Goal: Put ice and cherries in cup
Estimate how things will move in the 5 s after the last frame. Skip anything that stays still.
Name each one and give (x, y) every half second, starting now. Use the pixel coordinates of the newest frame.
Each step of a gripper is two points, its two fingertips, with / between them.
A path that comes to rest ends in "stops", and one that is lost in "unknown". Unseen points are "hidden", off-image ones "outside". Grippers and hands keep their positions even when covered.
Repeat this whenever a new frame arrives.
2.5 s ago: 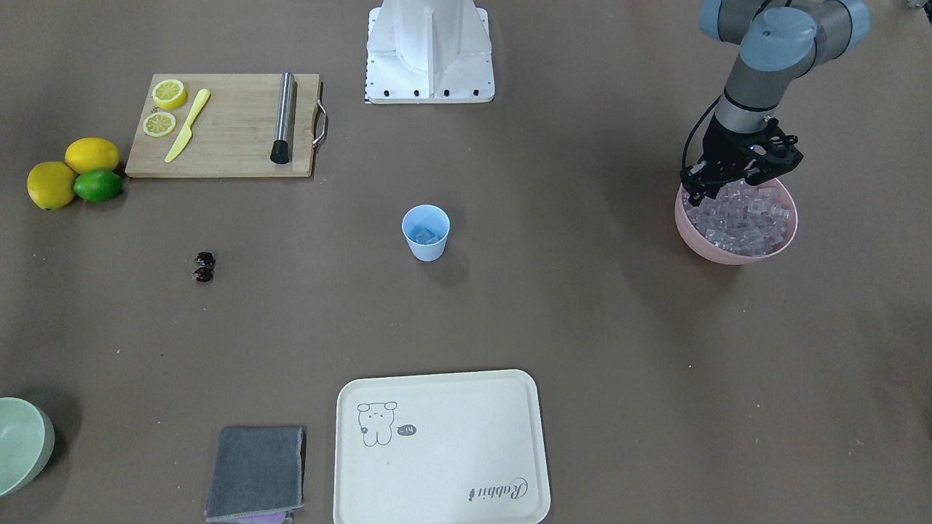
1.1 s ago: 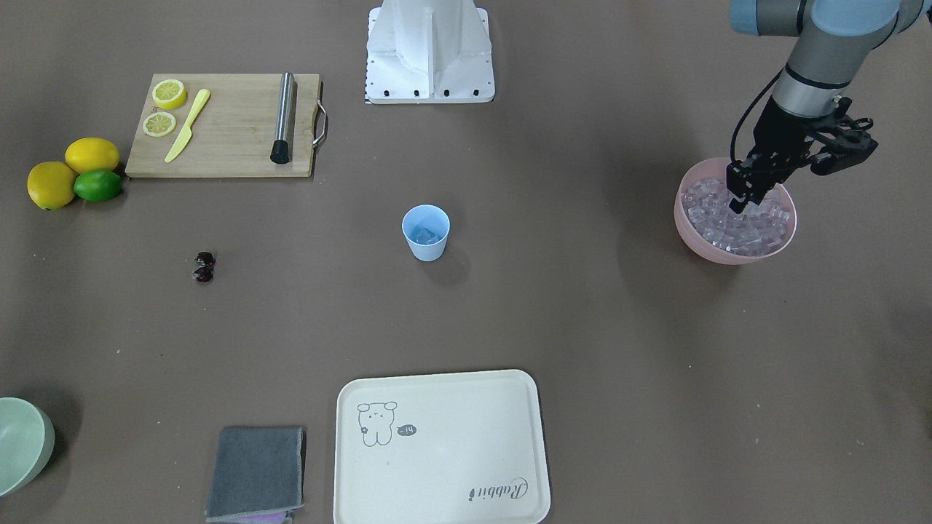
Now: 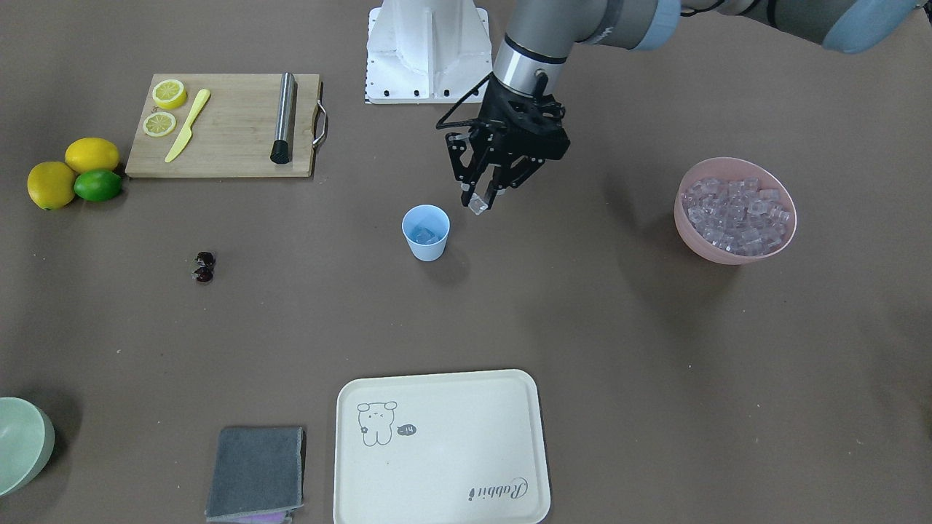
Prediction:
clear ice cube: (476, 205) (460, 206) (445, 207) (433, 213) (433, 231) stops
robot's left gripper: (485, 206)/(467, 204) (459, 216)/(442, 214) (447, 215)/(430, 212) (439, 210)/(423, 207) (449, 213)/(405, 207) (491, 241)/(436, 235) (561, 265)/(498, 253) (636, 270)/(571, 257) (669, 272)/(605, 259) stops
robot's right gripper: outside outside outside outside outside outside (56, 231)/outside (130, 239)/(67, 244) (185, 254)/(127, 258) (210, 264)/(155, 266) (214, 264)/(168, 265)

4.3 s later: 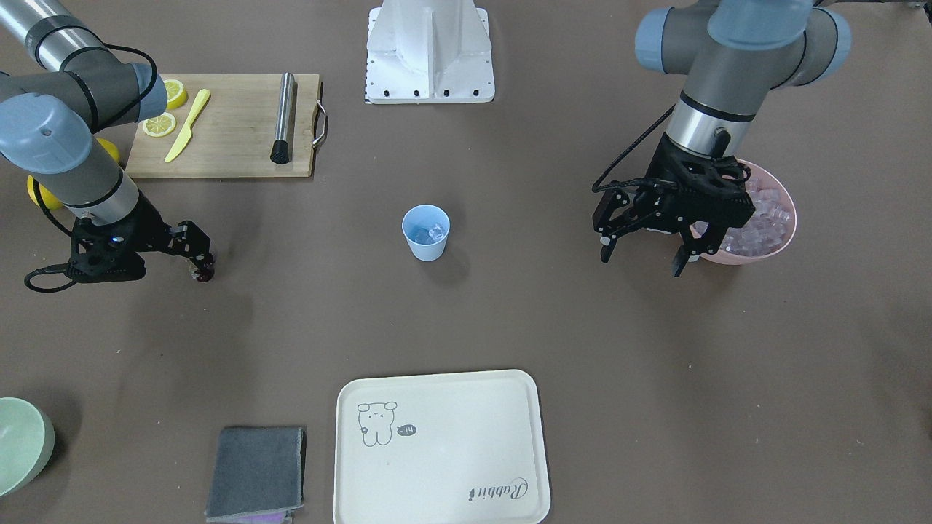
dark cherries: (204, 266) (204, 266) (204, 266) (224, 263) (301, 244) (364, 229) (394, 227) (423, 225) (421, 232) stops
robot's left gripper: (670, 273)/(606, 259) (669, 273)/(605, 259) (668, 272)/(604, 259) (665, 271)/(602, 257) (710, 276)/(644, 264) (802, 276)/(734, 268) (855, 266)/(787, 260) (862, 267)/(794, 261) (862, 269)/(794, 263) (902, 255)/(834, 248) outside/(920, 223)
robot's right gripper: (202, 263)/(147, 266) (214, 263)/(161, 266) (204, 267)/(184, 267) (197, 267)/(197, 267) (274, 251)/(274, 251) (374, 226)/(373, 226) (421, 223)/(420, 223) (420, 224)/(419, 224) (429, 216)/(406, 224) (367, 214)/(309, 226) (147, 227)/(79, 238)

